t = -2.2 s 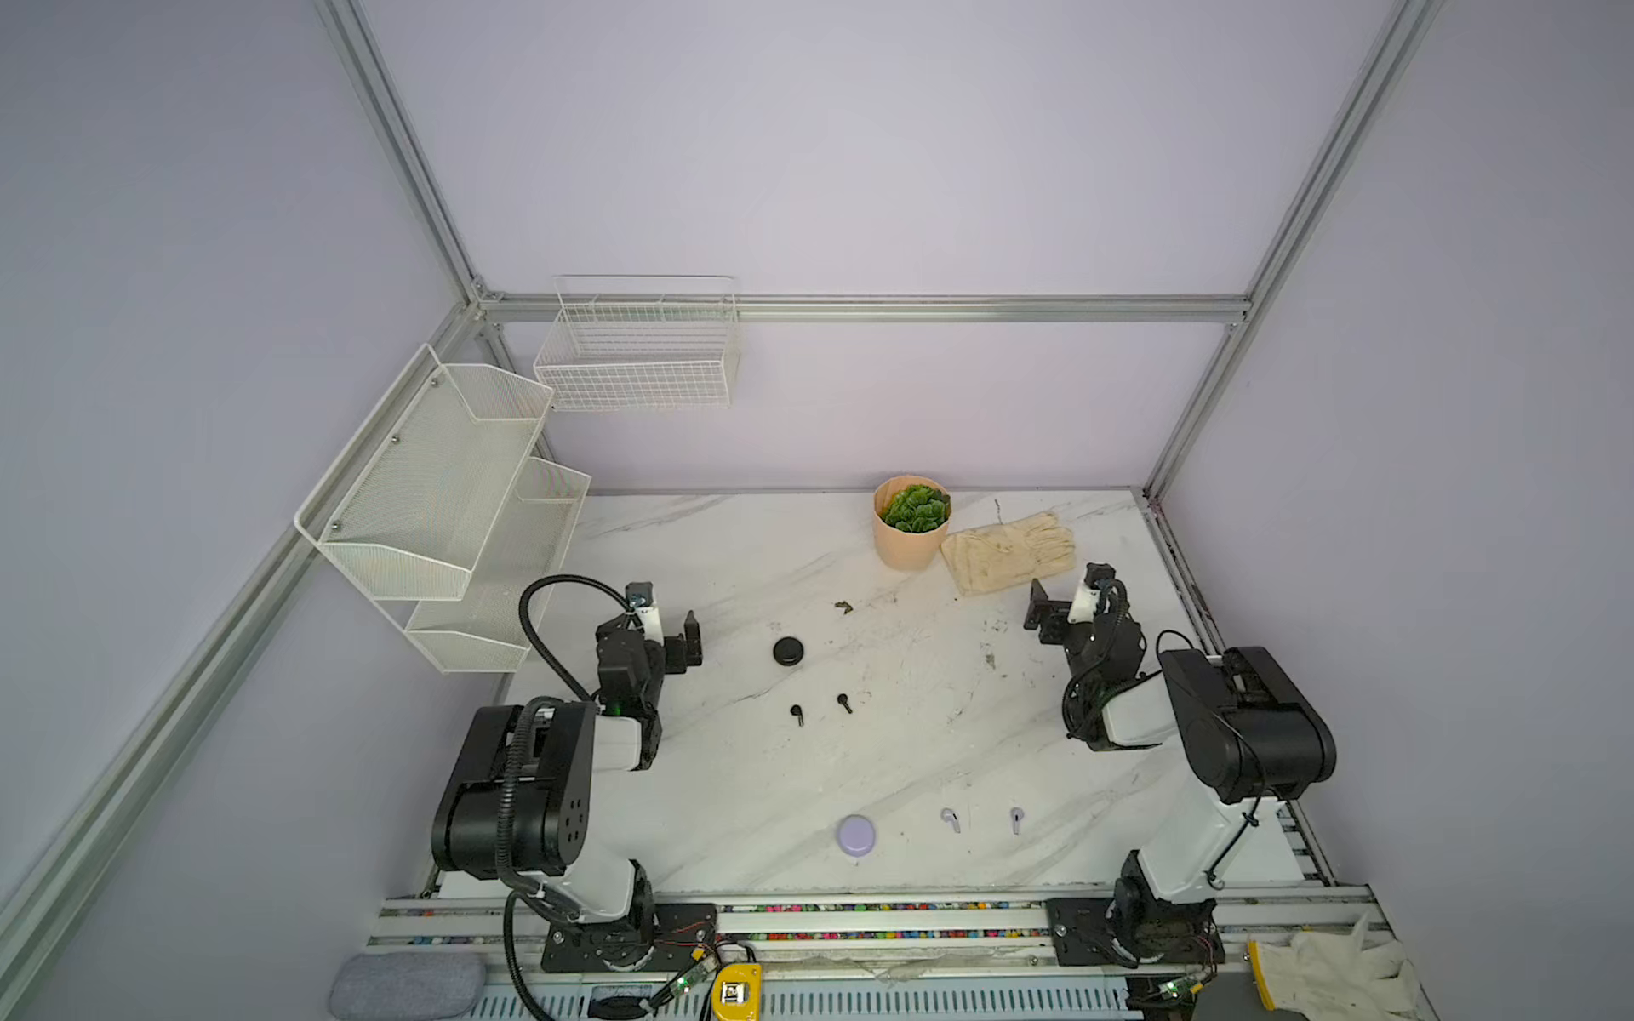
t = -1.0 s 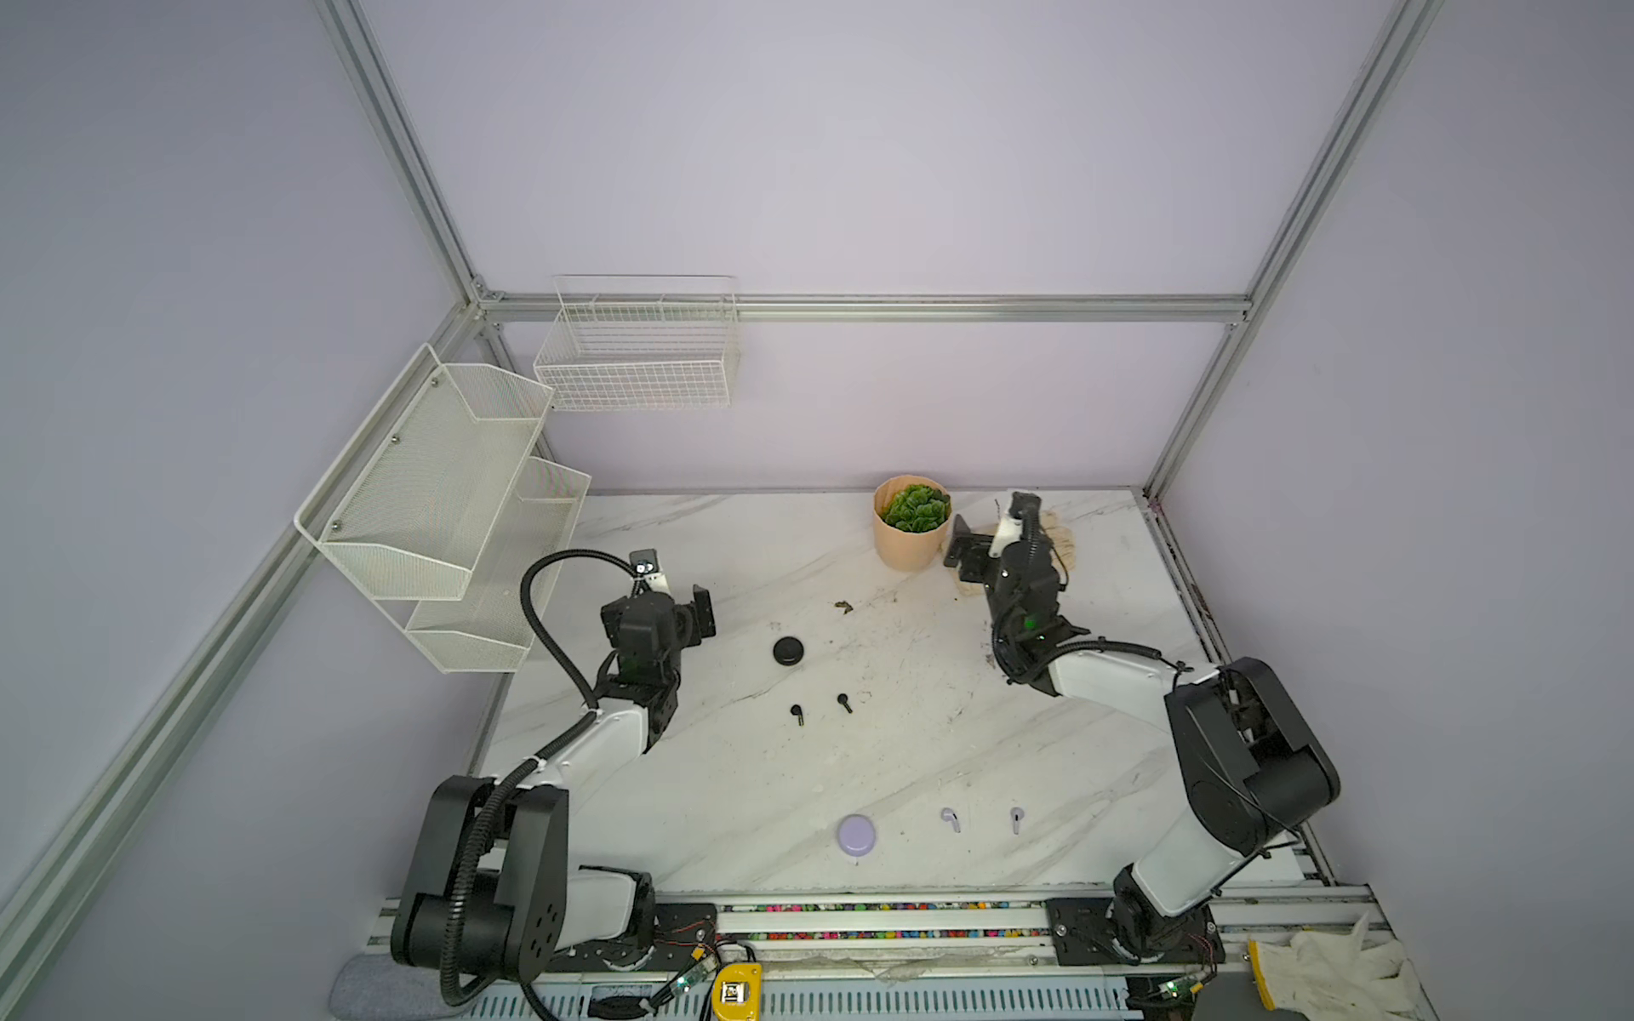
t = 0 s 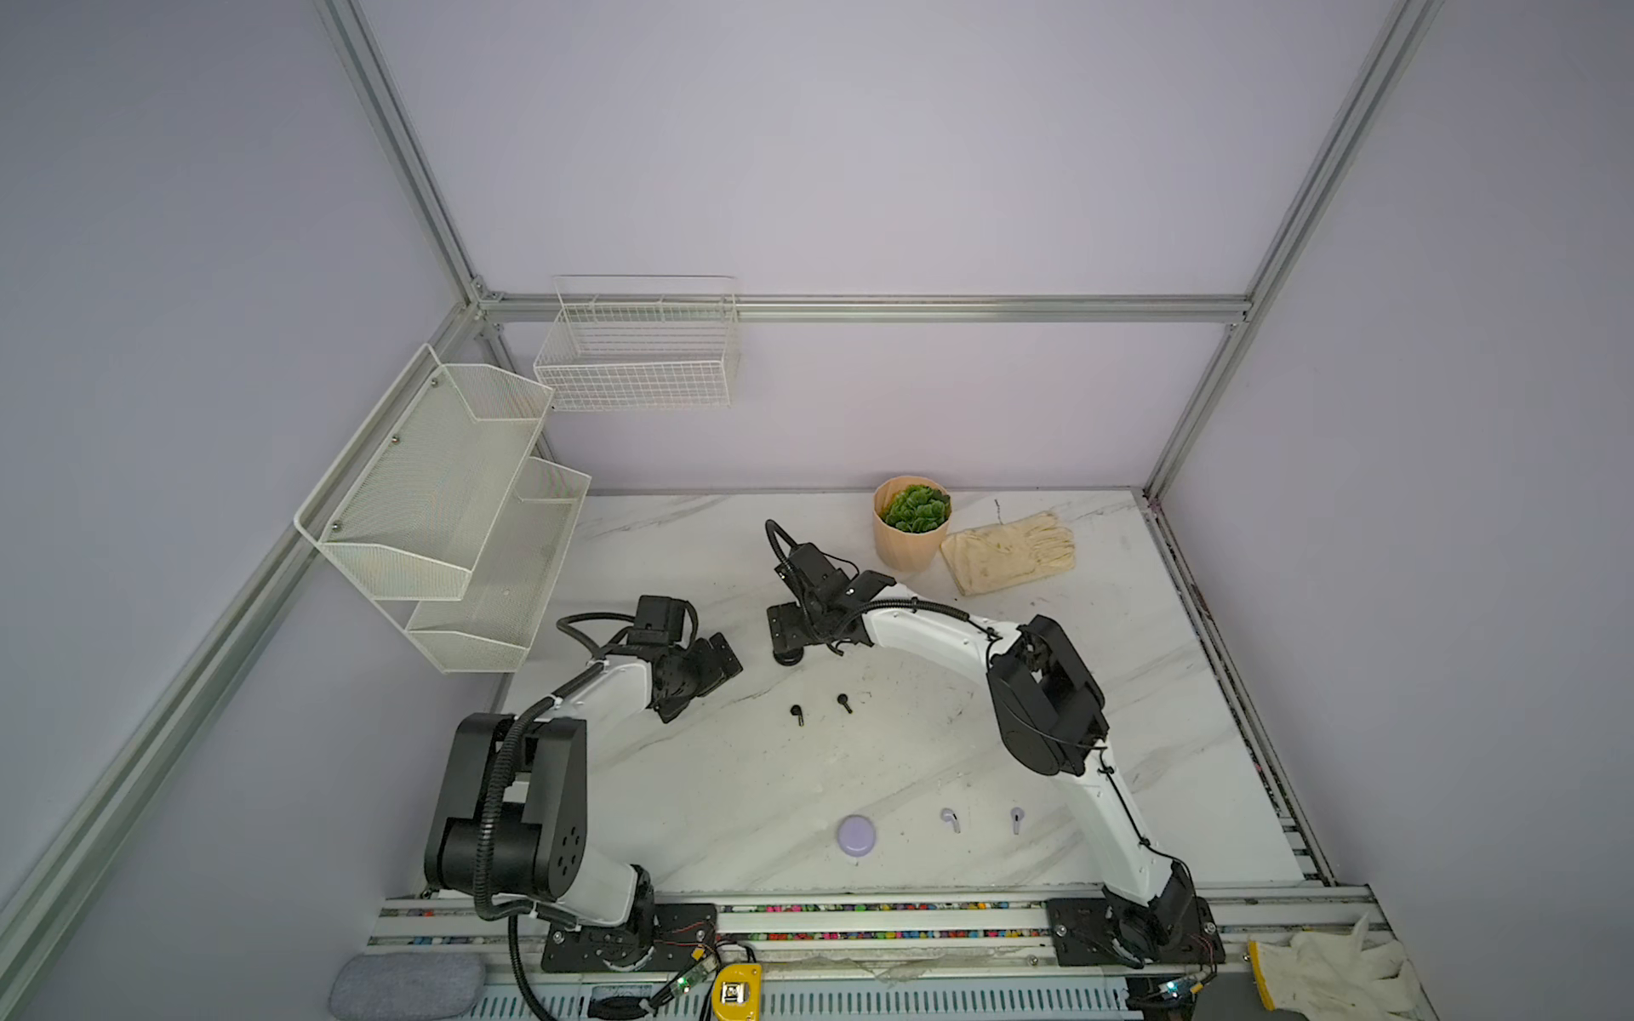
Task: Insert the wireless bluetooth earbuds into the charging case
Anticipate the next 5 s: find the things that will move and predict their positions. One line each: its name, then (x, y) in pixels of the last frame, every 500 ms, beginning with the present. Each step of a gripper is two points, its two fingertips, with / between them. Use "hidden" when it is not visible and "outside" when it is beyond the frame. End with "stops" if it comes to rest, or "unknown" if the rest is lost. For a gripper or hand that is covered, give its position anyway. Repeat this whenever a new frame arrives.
purple charging case: (855, 835) (855, 835) (855, 835) (855, 835) hidden hidden hidden hidden hidden hidden (866, 624)
robot's left gripper: (688, 697)/(735, 664) (693, 697)/(739, 664) (702, 689)/(748, 656) (720, 690)/(767, 660) (725, 700)/(770, 671) (725, 706)/(770, 676) (729, 708)/(775, 679) (764, 714)/(805, 699) (816, 693)/(848, 698) (838, 670)/(866, 677) (848, 654)/(873, 664)
robot's right gripper: (774, 629)/(820, 621) (767, 642)/(809, 624) (819, 681)/(859, 653) (833, 782)/(862, 738) (834, 856)/(863, 807) (846, 844)/(868, 810) (852, 819)/(876, 793) (857, 710)/(888, 703) (866, 641)/(894, 648) (860, 624)/(885, 637) (857, 619)/(881, 633)

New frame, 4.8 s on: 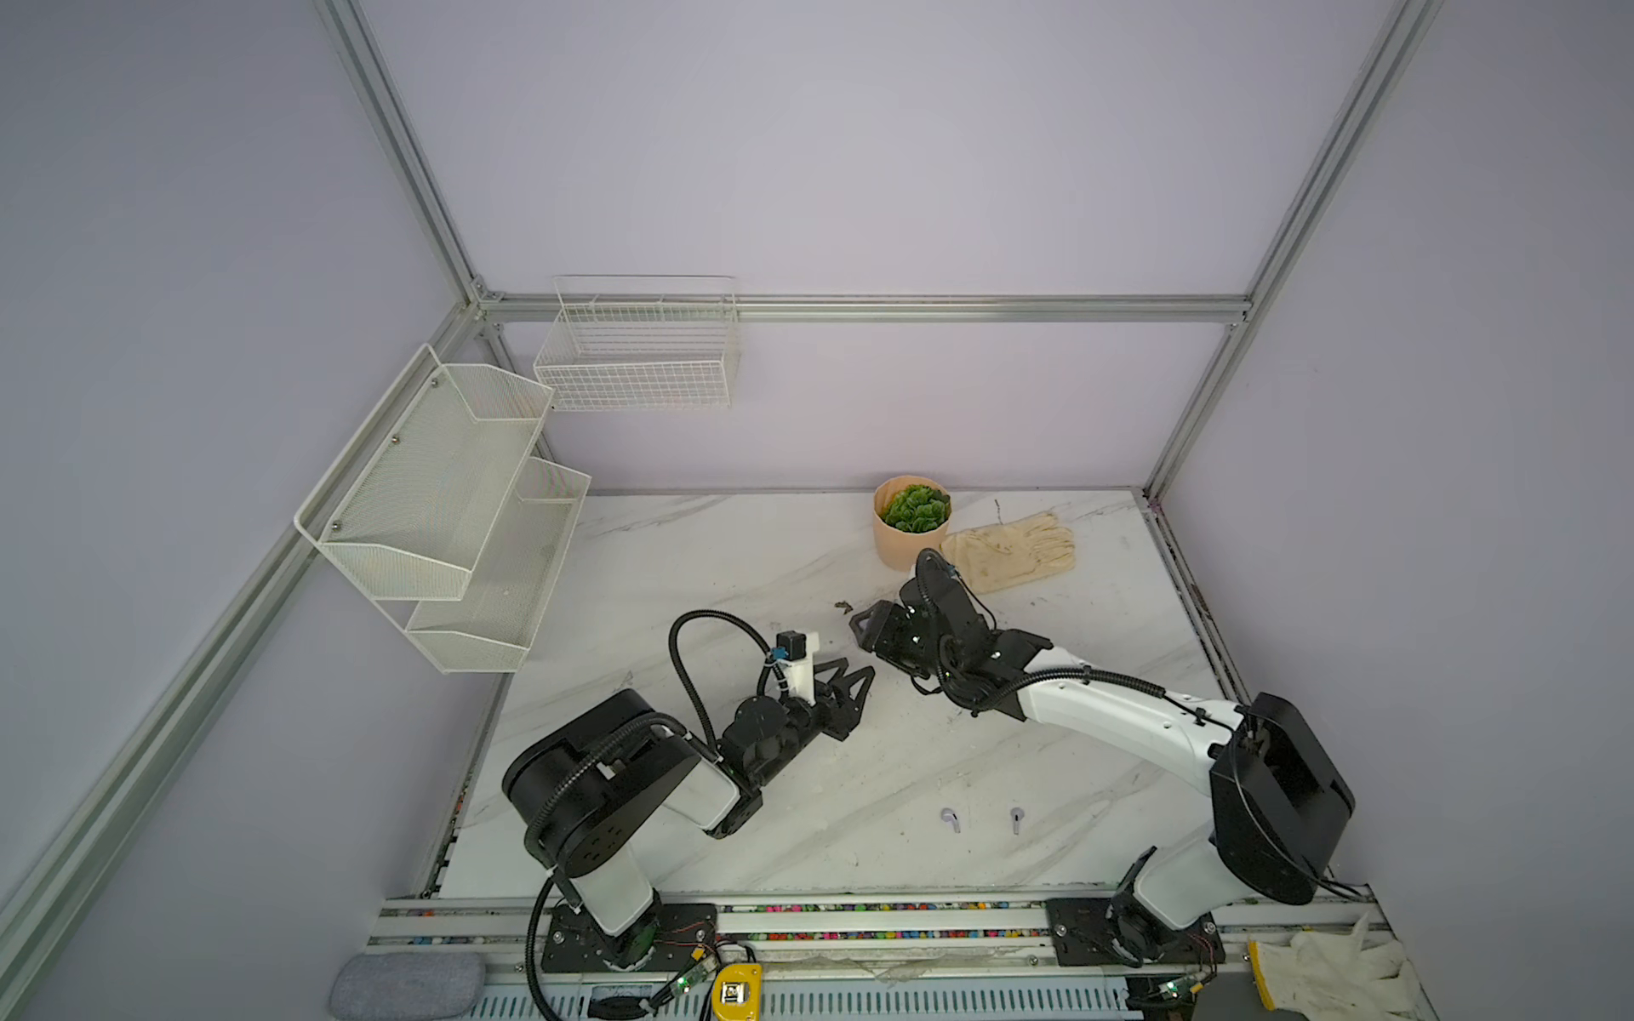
purple charging case: (866, 625) (866, 622) (865, 620) (863, 620) (863, 618) (863, 620) (863, 618) (868, 625) (868, 623) (835, 592) (855, 646)
robot's left gripper: (848, 661)/(872, 670) (848, 647)/(873, 659) (851, 629)/(876, 641) (857, 629)/(873, 637) (859, 628)/(868, 633) (861, 622)/(870, 627) (859, 618)/(868, 625) (862, 624)/(871, 633) (862, 619)/(871, 628) (832, 592)/(841, 601) (848, 643)/(853, 654)
robot's right gripper: (855, 620)/(879, 635) (857, 618)/(880, 633) (856, 617)/(879, 632) (853, 616)/(875, 631) (851, 614)/(873, 628) (866, 576)/(912, 597) (900, 557)/(942, 573) (890, 578)/(924, 600) (871, 585)/(904, 608) (911, 591)/(935, 566) (877, 669)/(885, 628)

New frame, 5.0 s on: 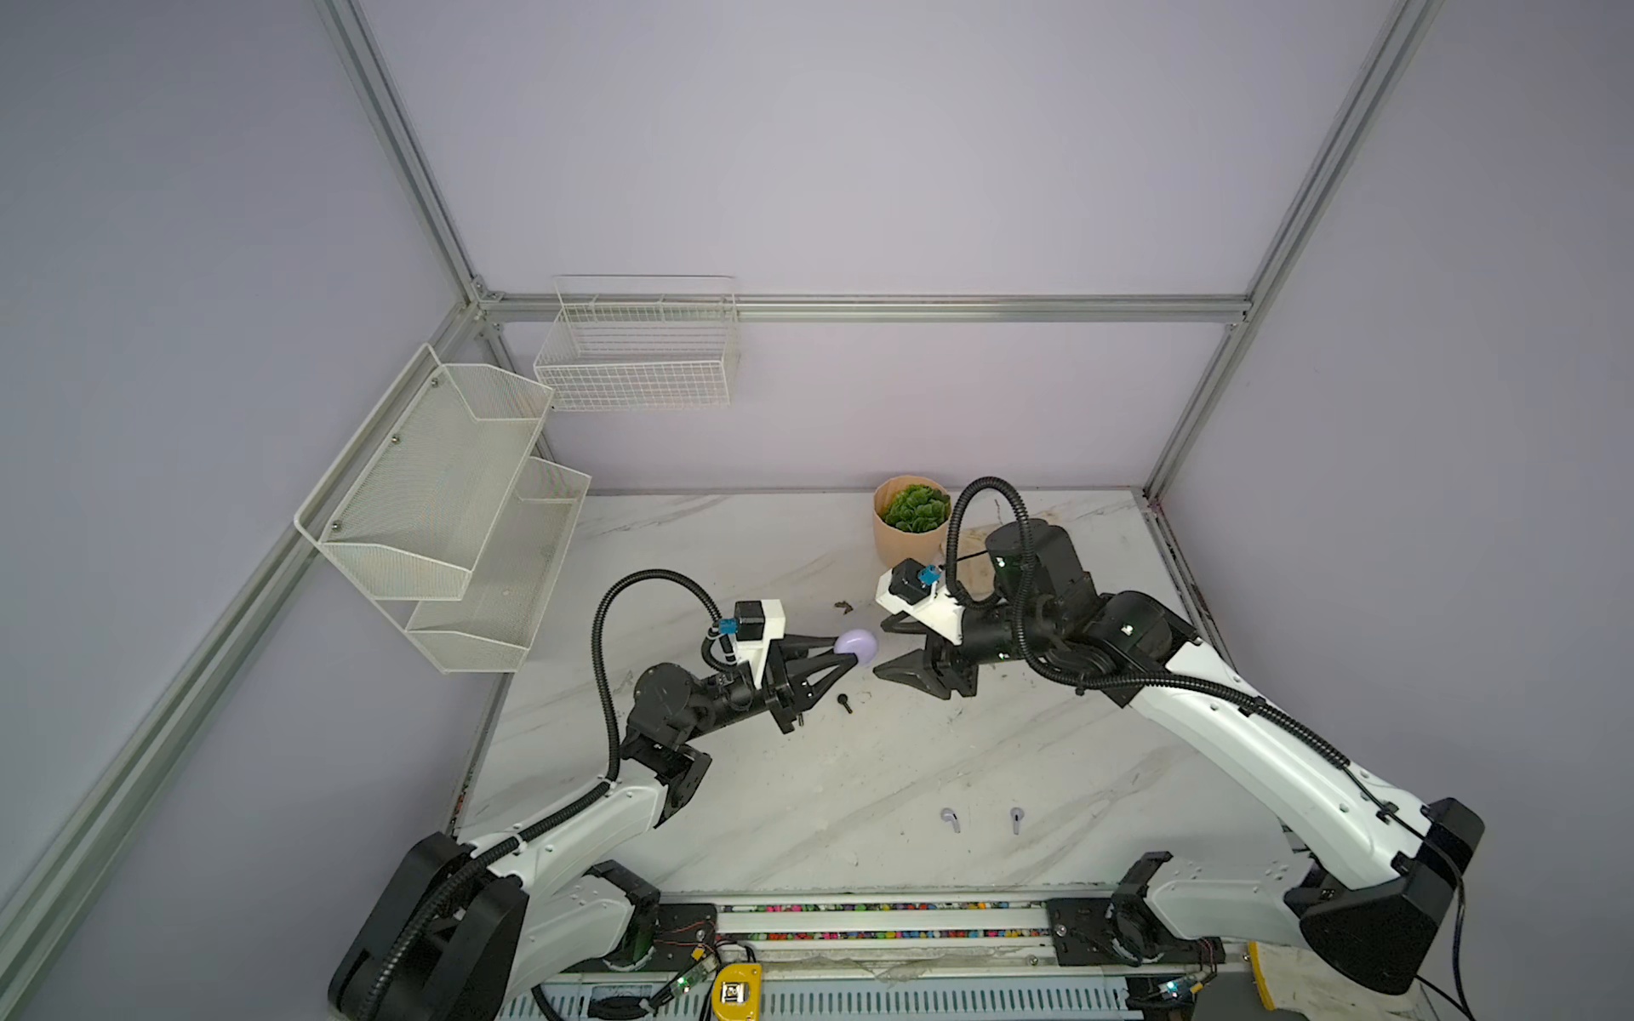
robot's right gripper: (877, 669)/(885, 628) (881, 666)/(888, 618) (869, 668)/(875, 624) (867, 660)/(875, 622) (870, 653)/(880, 615) (873, 646)/(884, 608) (885, 606)/(902, 569) (889, 638)/(896, 622) (884, 644)/(887, 629) (873, 655)/(875, 643) (870, 656)/(871, 647)

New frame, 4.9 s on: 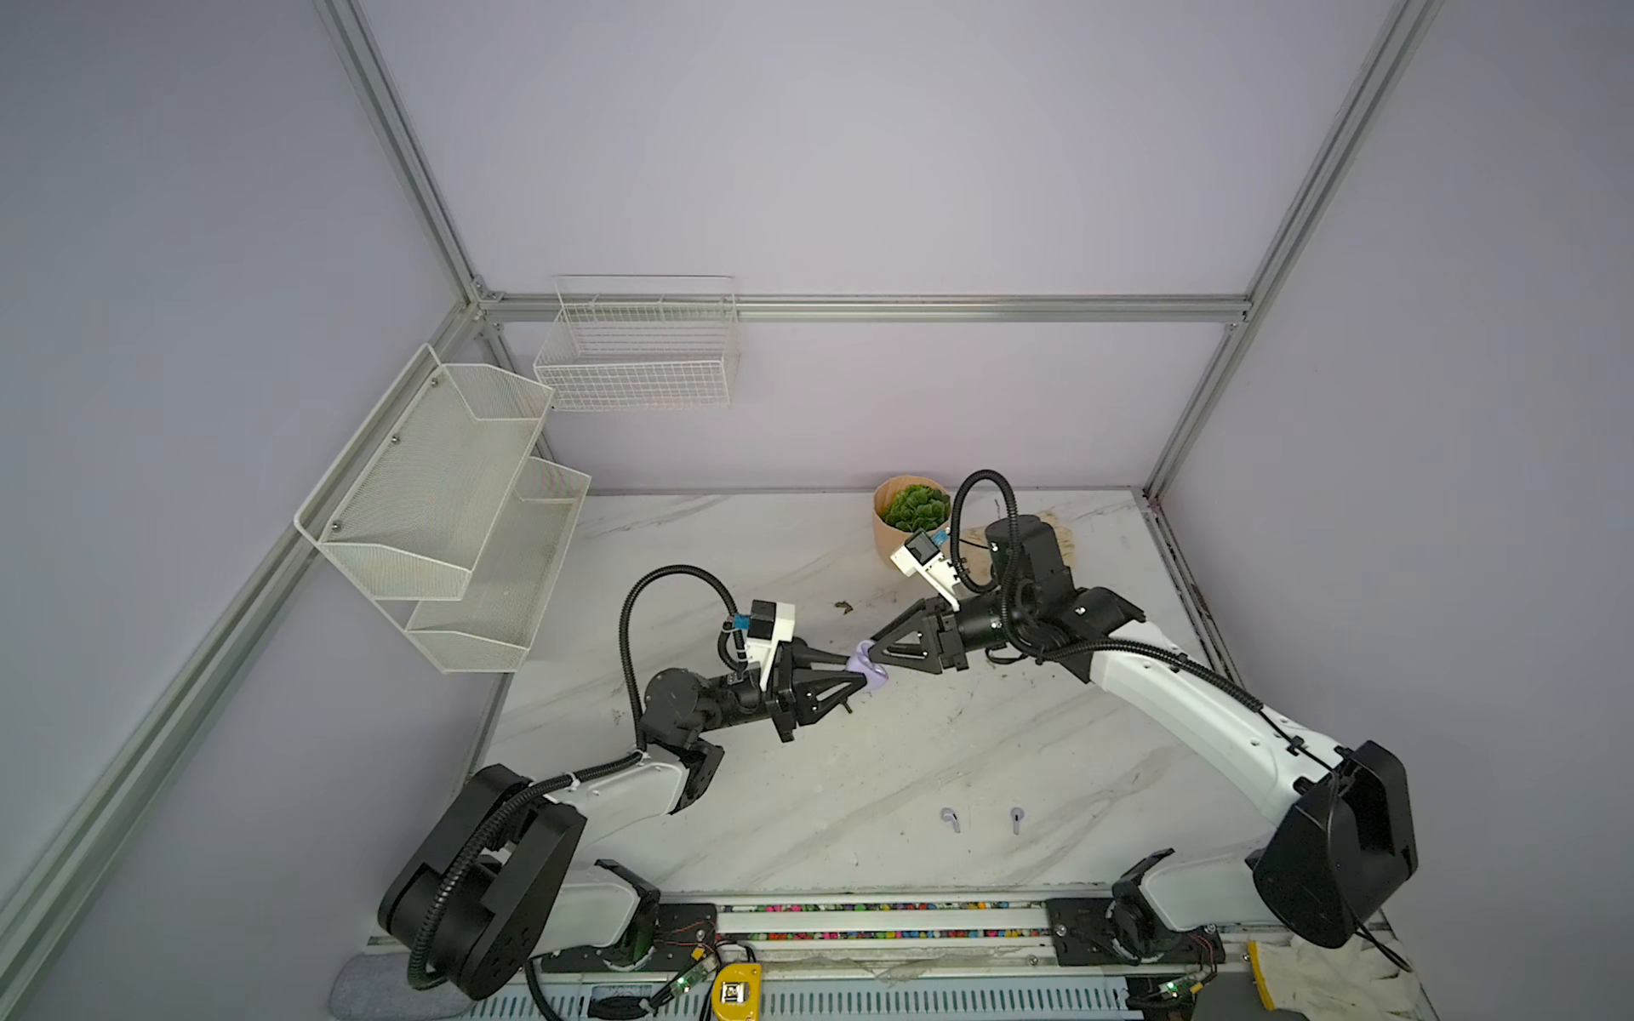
robot's left gripper: (863, 666)/(864, 677) (863, 666)/(864, 677) (862, 666)/(864, 676) (856, 655)/(861, 680) (834, 683)/(843, 712) (846, 685)/(847, 713) (844, 671)/(847, 704) (847, 674)/(849, 702) stops

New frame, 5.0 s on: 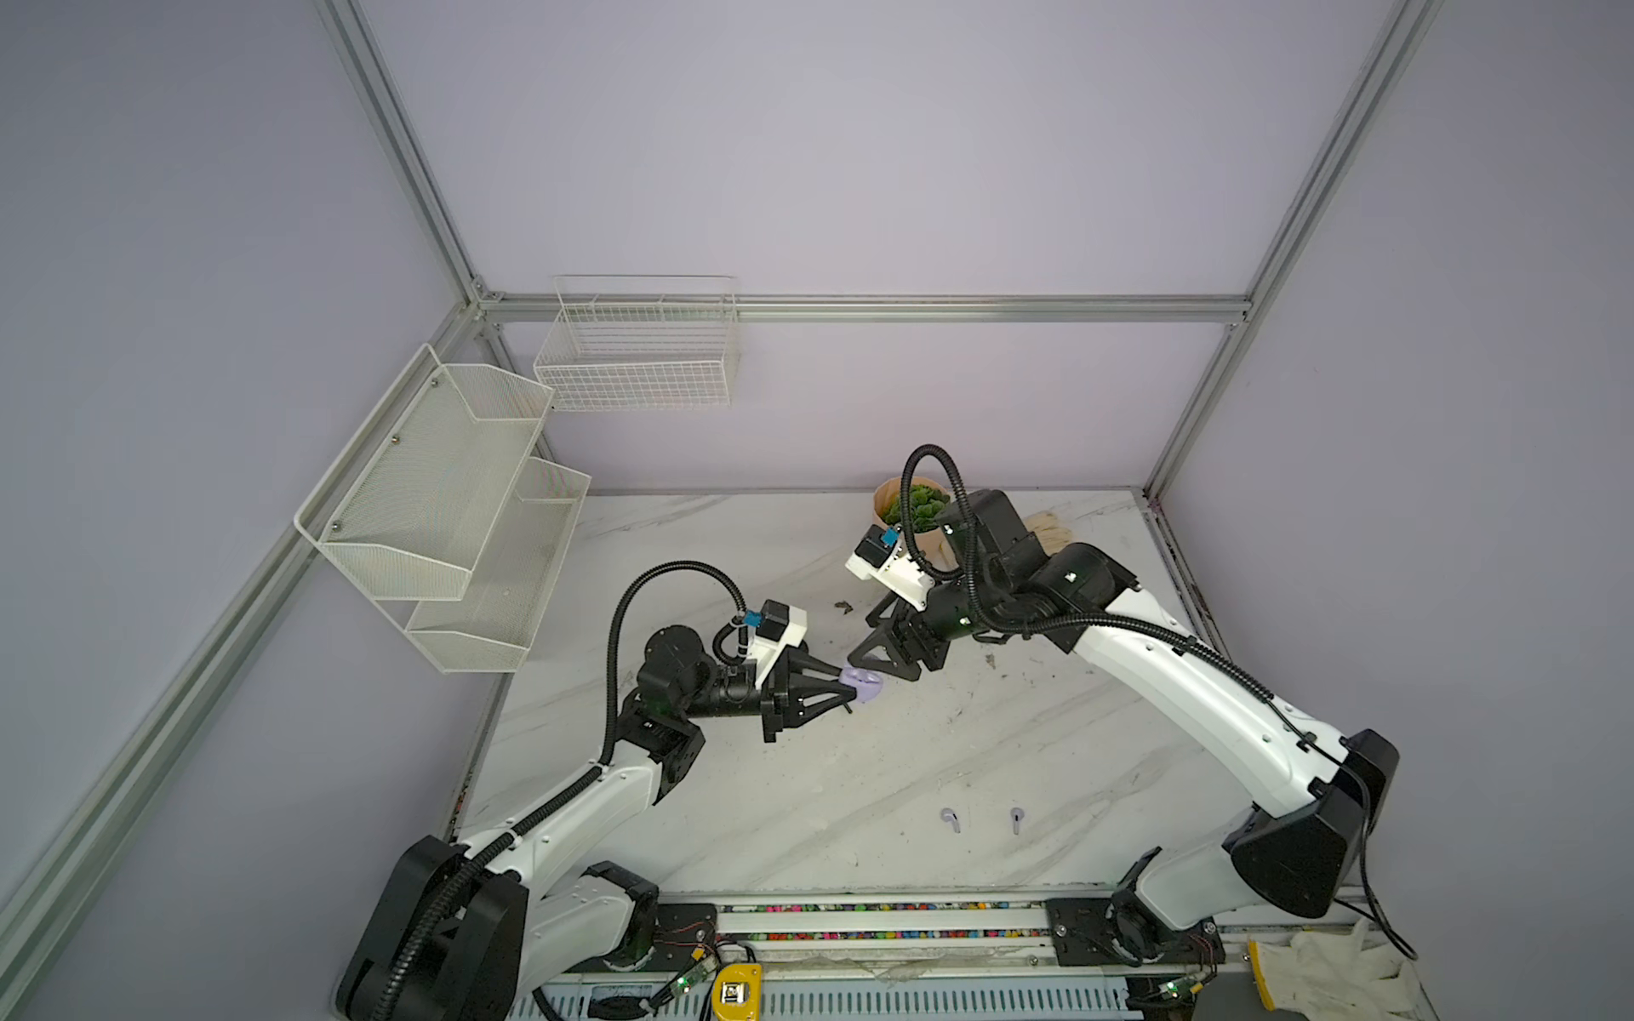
robot's right gripper: (850, 662)/(866, 627) (952, 679)/(991, 675) (932, 790)/(965, 788) (931, 817)/(961, 818) (928, 818)/(956, 820) (929, 806)/(955, 813) (937, 810)/(959, 816) (927, 806)/(945, 809) stops

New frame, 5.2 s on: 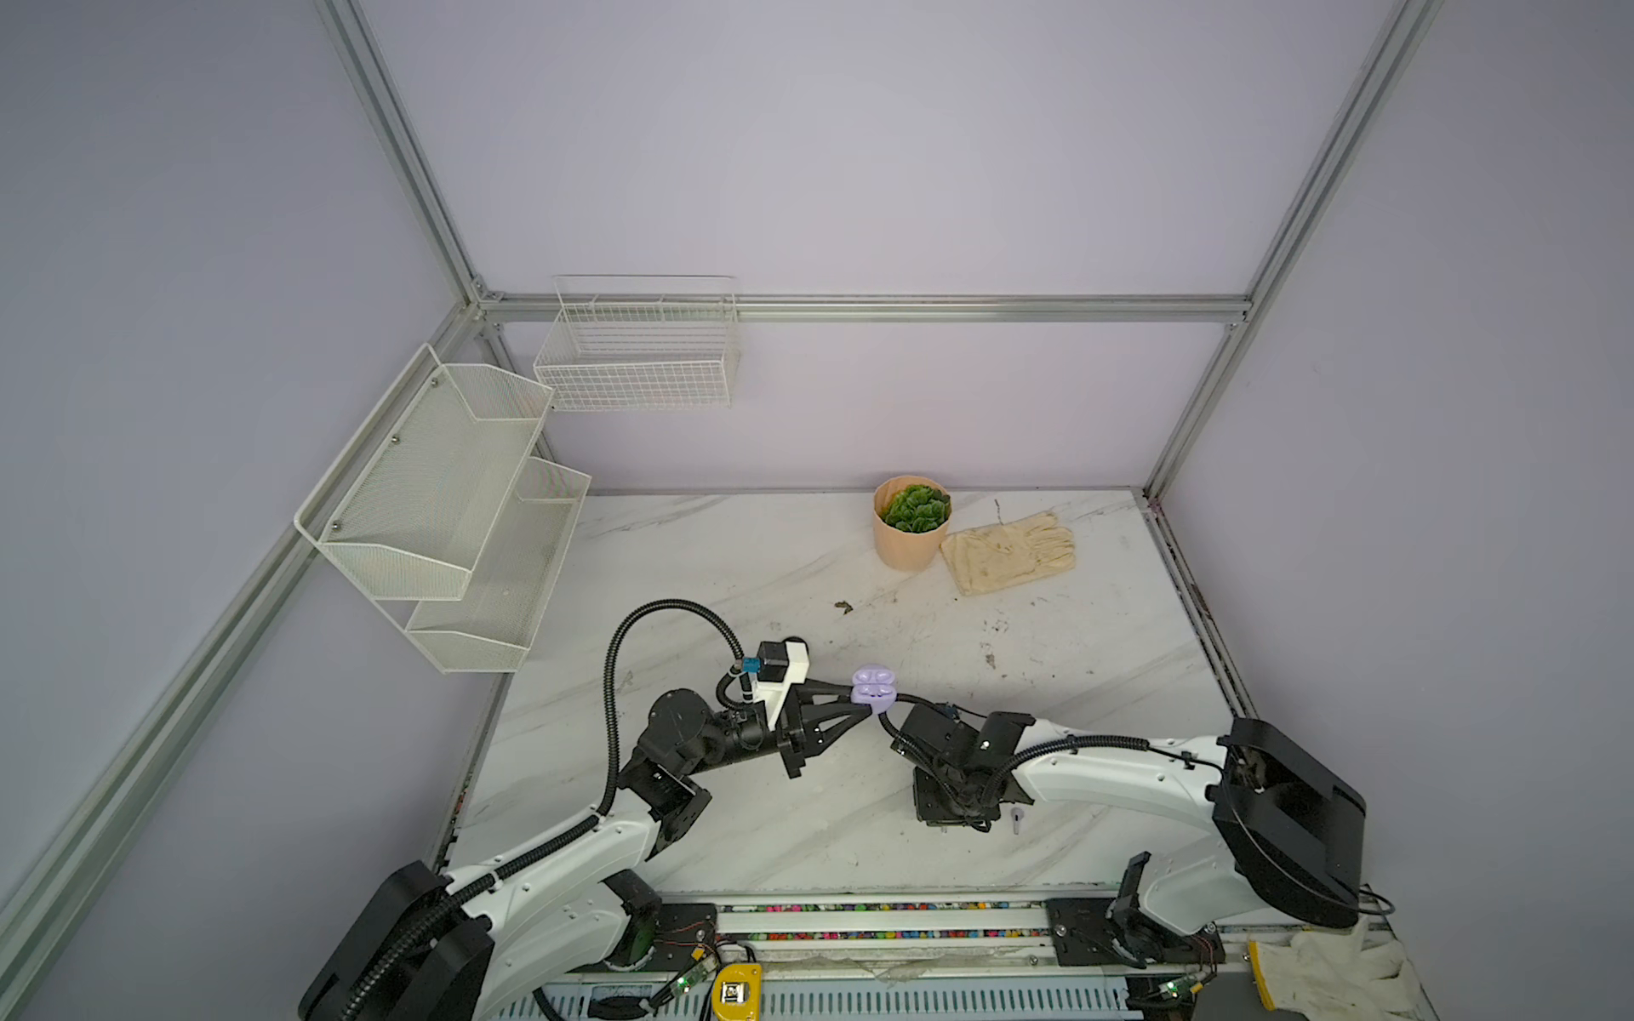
robot's right gripper: (929, 808)/(946, 808) (933, 808)/(946, 808) (938, 794)/(950, 794) (942, 745)/(950, 746) (921, 734)/(945, 731) (896, 723)/(929, 715) (896, 745)/(928, 736) (900, 756)/(929, 748) (884, 742)/(916, 732) (890, 756)/(924, 746) (899, 761)/(925, 756)

